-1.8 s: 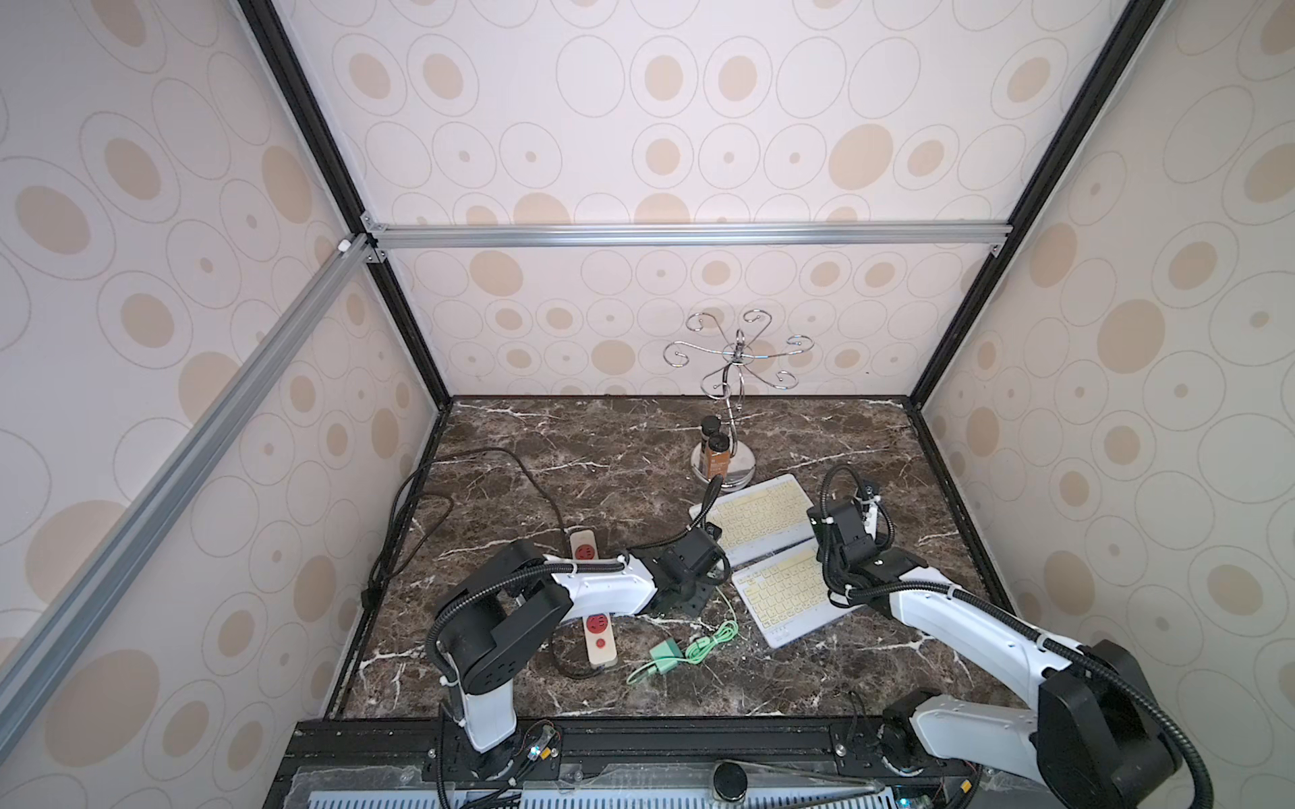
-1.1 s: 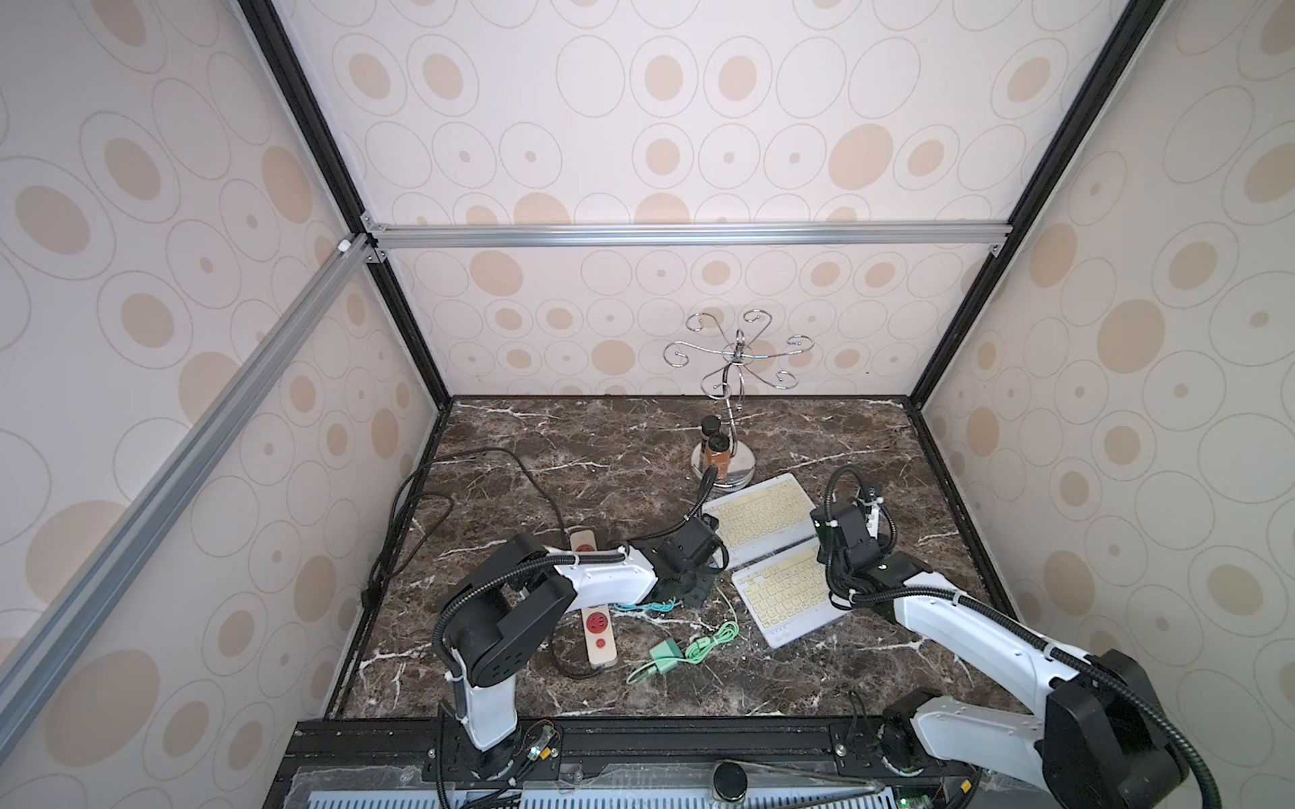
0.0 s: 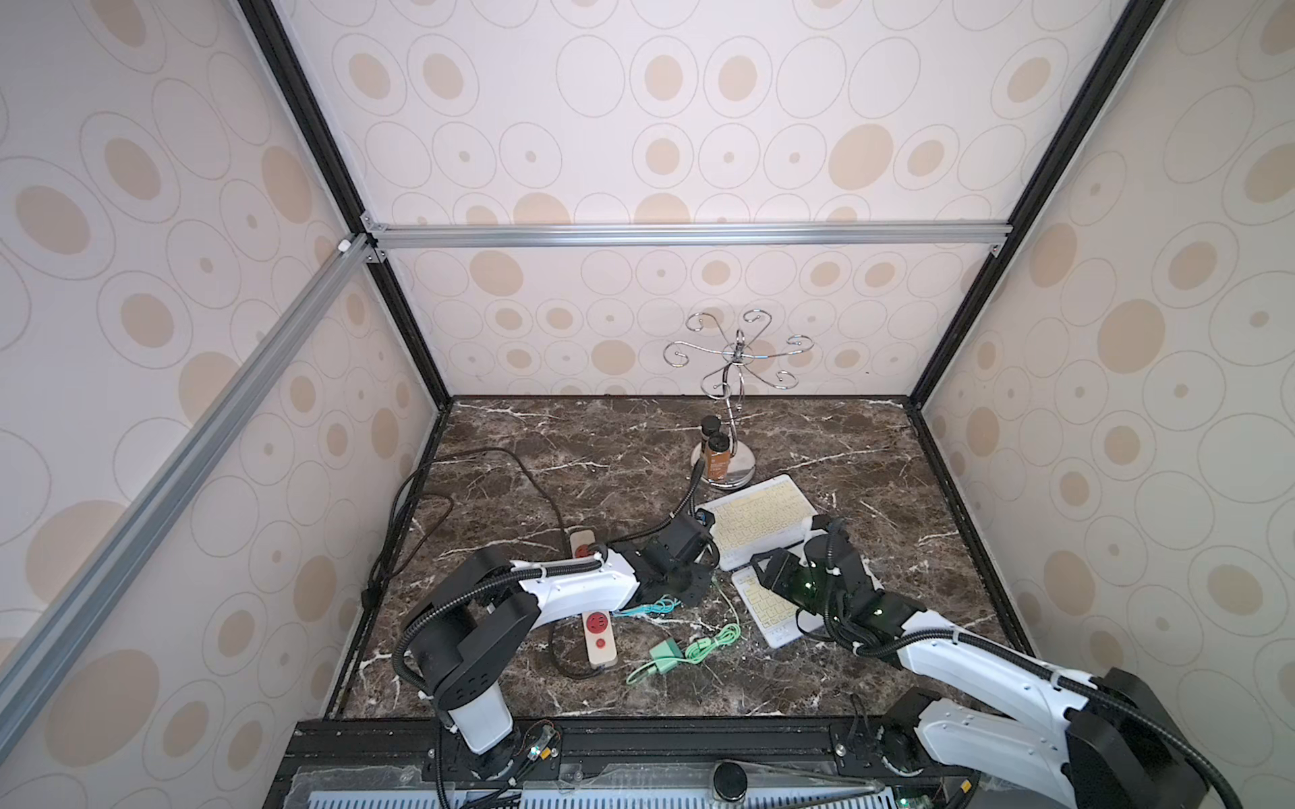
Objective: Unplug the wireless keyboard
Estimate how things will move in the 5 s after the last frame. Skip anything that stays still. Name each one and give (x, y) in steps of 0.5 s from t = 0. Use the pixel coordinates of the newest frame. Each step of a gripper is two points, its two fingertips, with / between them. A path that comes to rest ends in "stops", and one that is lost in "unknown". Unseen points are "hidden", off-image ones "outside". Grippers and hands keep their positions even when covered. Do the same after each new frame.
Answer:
white keyboard with cream keys: (763, 518) (763, 518) (763, 518) (763, 518) (763, 516) (760, 504) (770, 498) (783, 491) (789, 485) stops
left gripper: (694, 568)/(712, 587) (696, 568)/(710, 582) (698, 568)/(710, 580) (700, 568)/(710, 579) (702, 568)/(710, 577) (704, 567)/(712, 575) (704, 568)/(711, 574) (694, 576)/(702, 587) (716, 572)/(724, 585) (726, 558)/(735, 570) (735, 557)/(742, 566)
right gripper: (755, 560)/(775, 560) (736, 556)/(753, 568) (731, 554)/(745, 566) (724, 544)/(738, 561) (726, 540)/(736, 557) (730, 538)/(738, 551) (742, 535)/(748, 547) (753, 530)/(759, 542) stops

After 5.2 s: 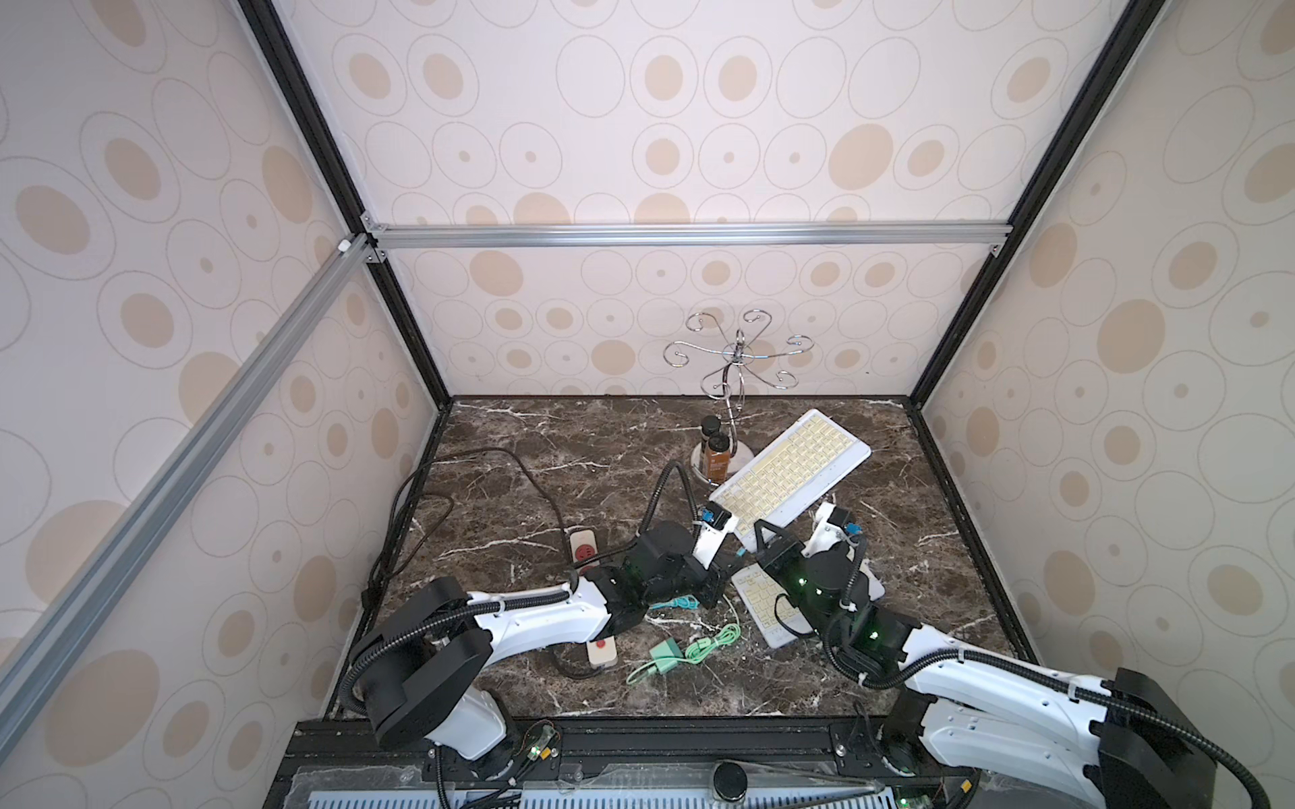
white keyboard with cream keys: (789, 479) (788, 480) (785, 482) (781, 483) (782, 484) (784, 486) (785, 488) (785, 489) (787, 496) (789, 502) (819, 504)

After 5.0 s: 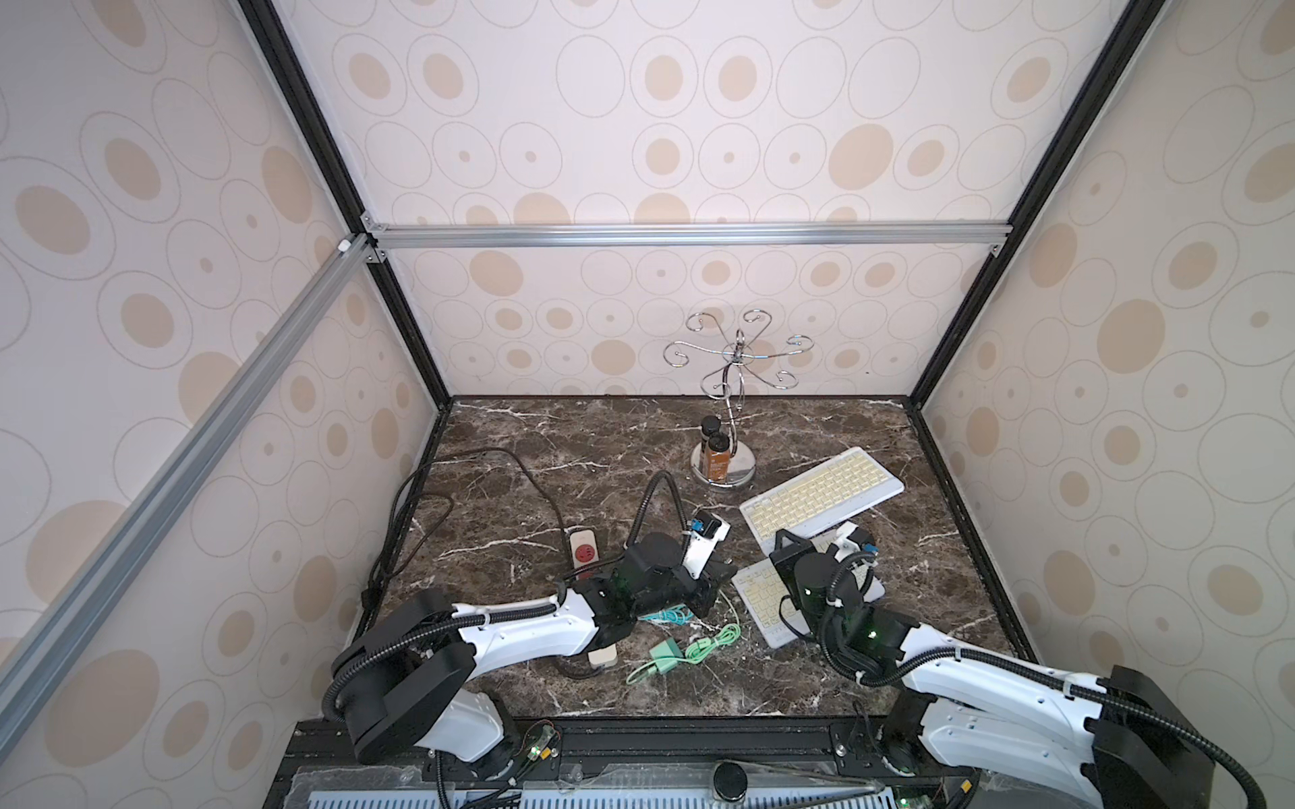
white keyboard with cream keys: (819, 504) (822, 510) (794, 512) (776, 505) (772, 514) (776, 503) (777, 502) (775, 510) stops
left gripper: (728, 566)/(735, 572) (707, 578)/(713, 585) (696, 578)/(702, 585) (693, 579)/(700, 586) (685, 580)/(697, 593) (631, 564)/(654, 578) (586, 560)/(610, 568) (597, 562)/(619, 570) (598, 562)/(620, 570) (583, 558)/(606, 566) (575, 546)/(599, 555)
right gripper: (779, 530)/(783, 542) (780, 536)/(783, 548) (755, 535)/(757, 547) (739, 525)/(742, 538) (730, 522)/(734, 538) (728, 501)/(726, 517) (723, 498)/(721, 517) (728, 510)/(723, 531) (711, 489)/(706, 512) (645, 471)/(653, 487) (624, 476)/(642, 491)

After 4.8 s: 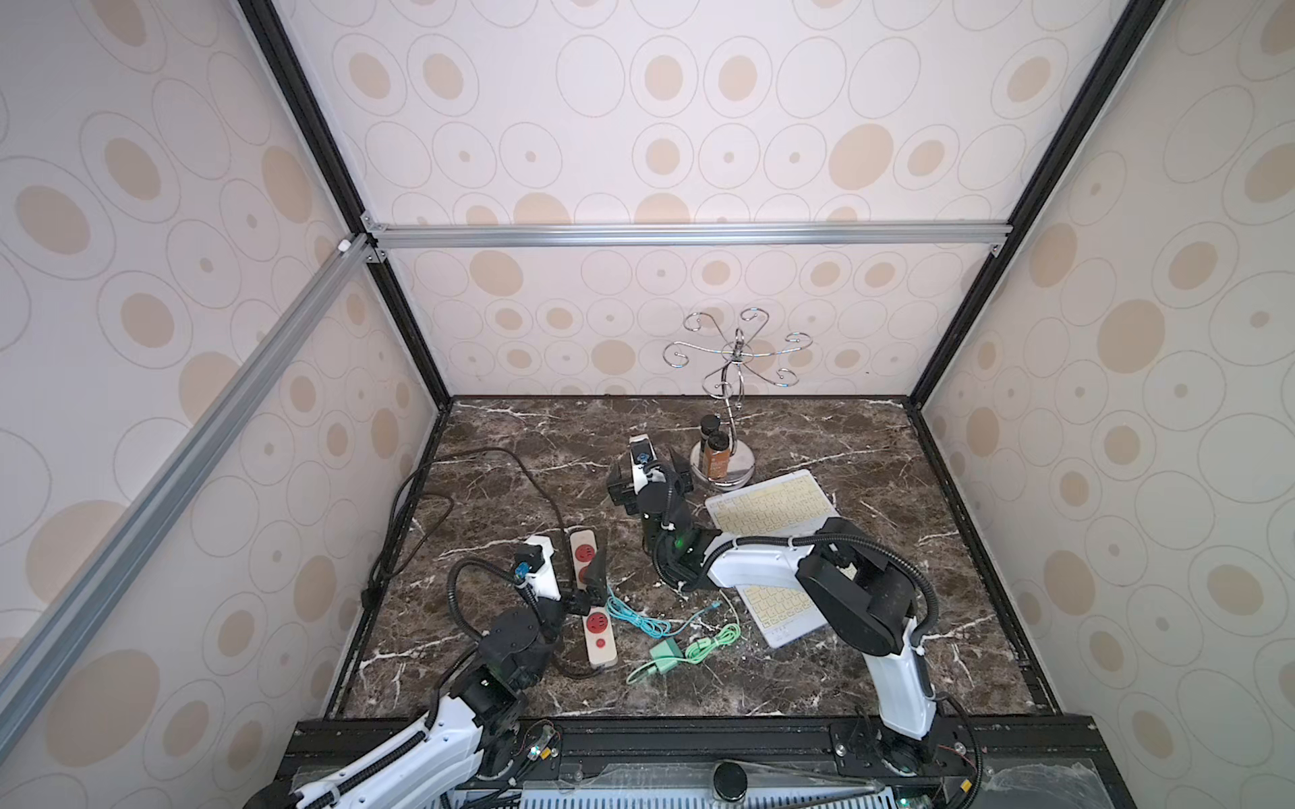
right gripper: (613, 473)/(637, 481) (641, 479)/(650, 506) (621, 544)/(632, 568) (603, 575)/(612, 603) stops

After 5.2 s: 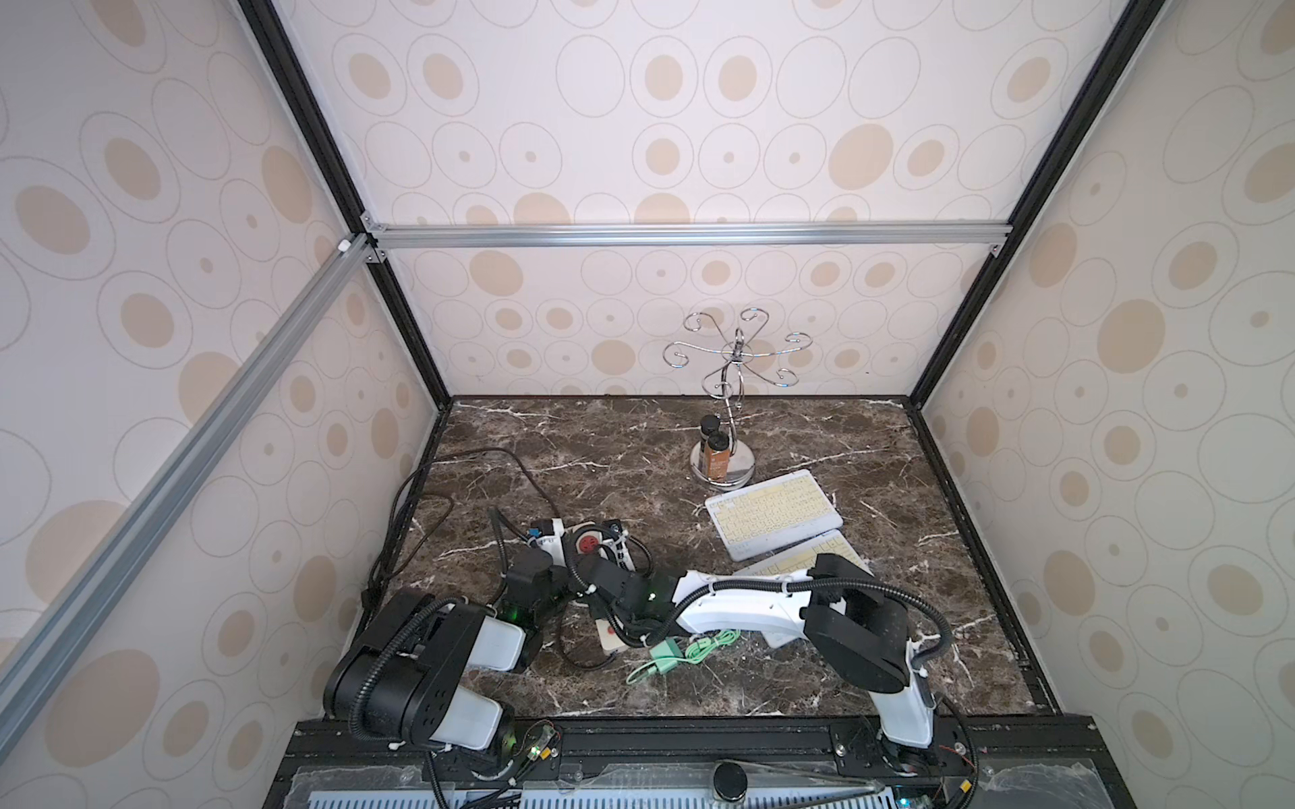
teal charging cable: (658, 631) (658, 631) (658, 625) (660, 619) (676, 617) (684, 617) (670, 626) (664, 621) stops
left gripper: (573, 554)/(597, 564) (573, 554)/(597, 564) (573, 554)/(597, 564) (571, 554)/(595, 564) (556, 570)/(577, 595) (550, 578)/(575, 601) (550, 578)/(575, 601) (550, 578)/(574, 600) (551, 567)/(575, 588) (551, 530)/(577, 546) (516, 533)/(555, 537)
right gripper: (597, 576)/(605, 597) (595, 574)/(603, 595) (591, 566)/(599, 587) (593, 558)/(601, 578) (617, 554)/(625, 574) (629, 560)/(639, 580) (625, 564)/(638, 584) (624, 561)/(642, 583) (621, 554)/(643, 583) (641, 529)/(666, 550) (738, 505)/(774, 498)

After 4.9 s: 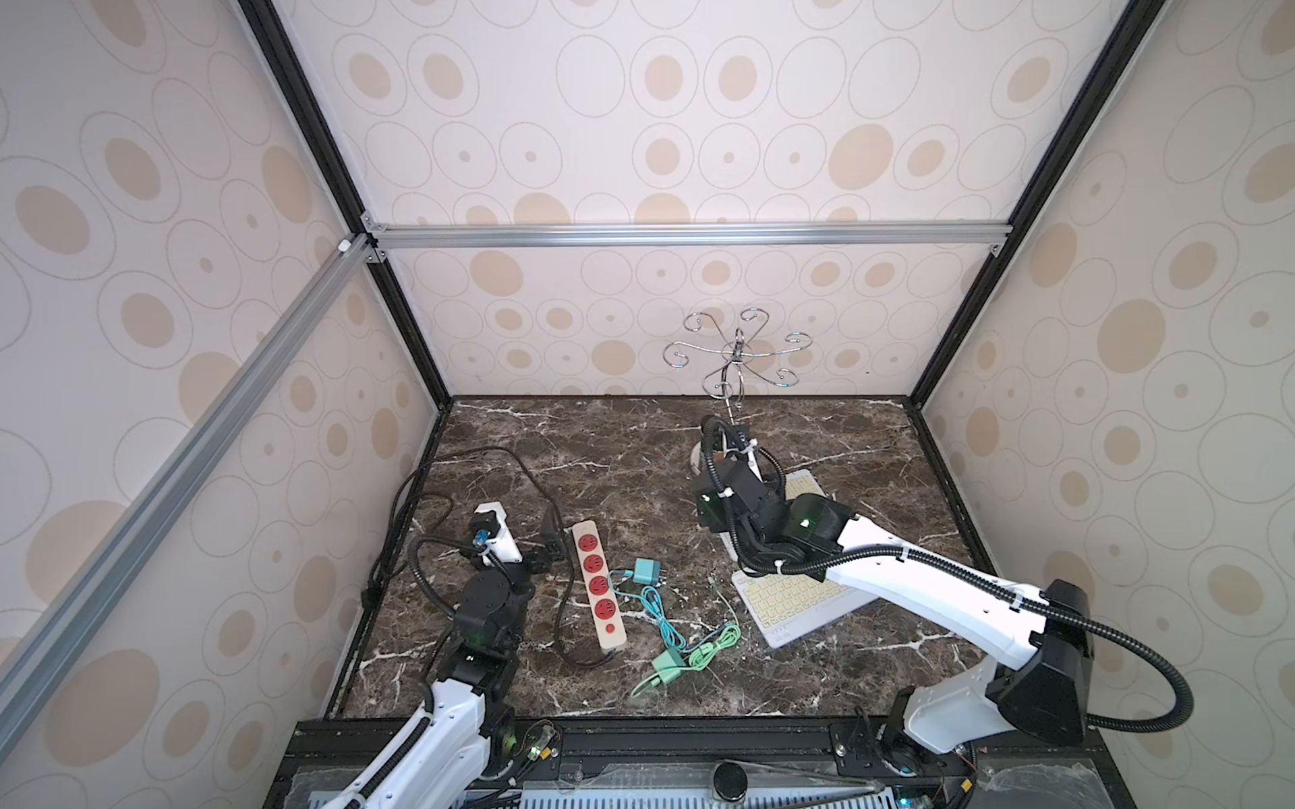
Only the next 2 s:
left gripper: (530, 526)/(560, 534) (483, 547)/(543, 543) (474, 538)/(545, 535) (464, 531)/(539, 527) (467, 520)/(542, 518)
right gripper: (700, 500)/(728, 493) (819, 516)/(875, 509) (811, 516)/(874, 511) (821, 508)/(890, 506) (820, 510)/(890, 506)

